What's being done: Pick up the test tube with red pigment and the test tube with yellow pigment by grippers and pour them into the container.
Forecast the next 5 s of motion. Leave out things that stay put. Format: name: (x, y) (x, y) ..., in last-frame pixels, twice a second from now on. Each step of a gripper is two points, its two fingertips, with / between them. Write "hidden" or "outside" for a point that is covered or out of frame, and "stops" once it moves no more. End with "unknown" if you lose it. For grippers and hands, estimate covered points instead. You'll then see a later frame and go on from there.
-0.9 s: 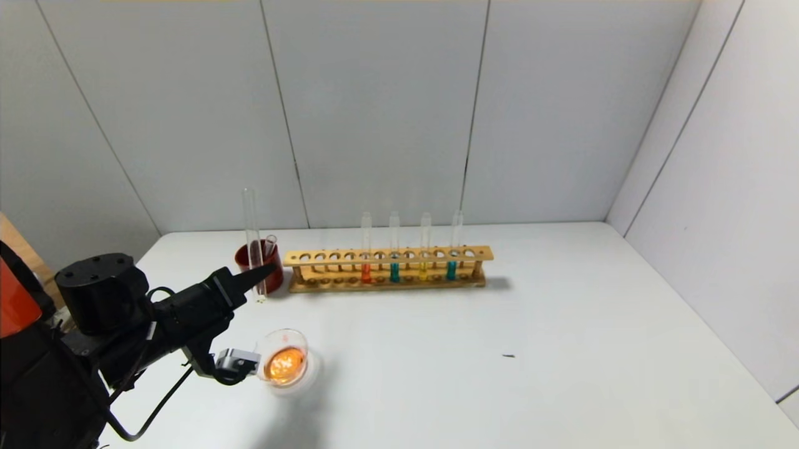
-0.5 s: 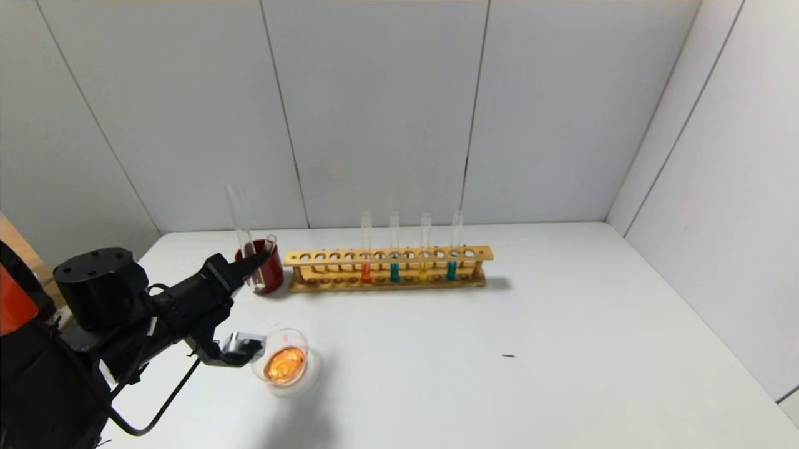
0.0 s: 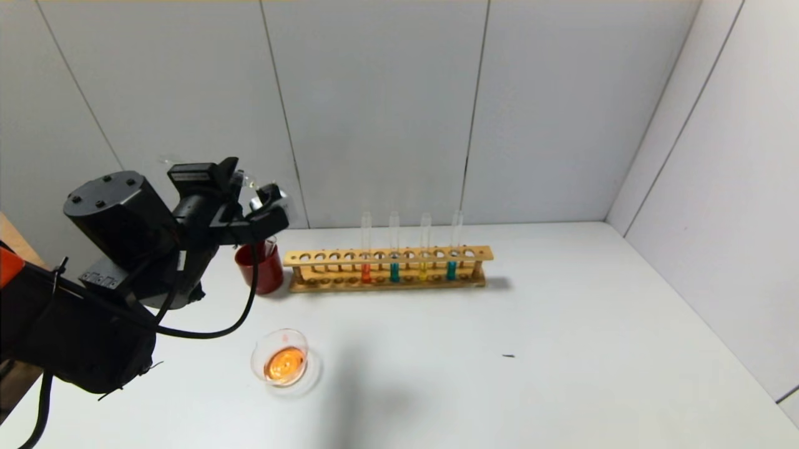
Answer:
clear glass test tube: (212, 175) hidden hidden (250, 224) hidden hidden (253, 264) stops
robot's left gripper: (233, 161)/(237, 170) (220, 160)/(231, 164) (236, 181)/(246, 182) (250, 203)/(259, 203) (253, 210)/(266, 211) (235, 210)/(282, 212) (212, 175)/(272, 179) (58, 172)/(160, 181) outside outside outside

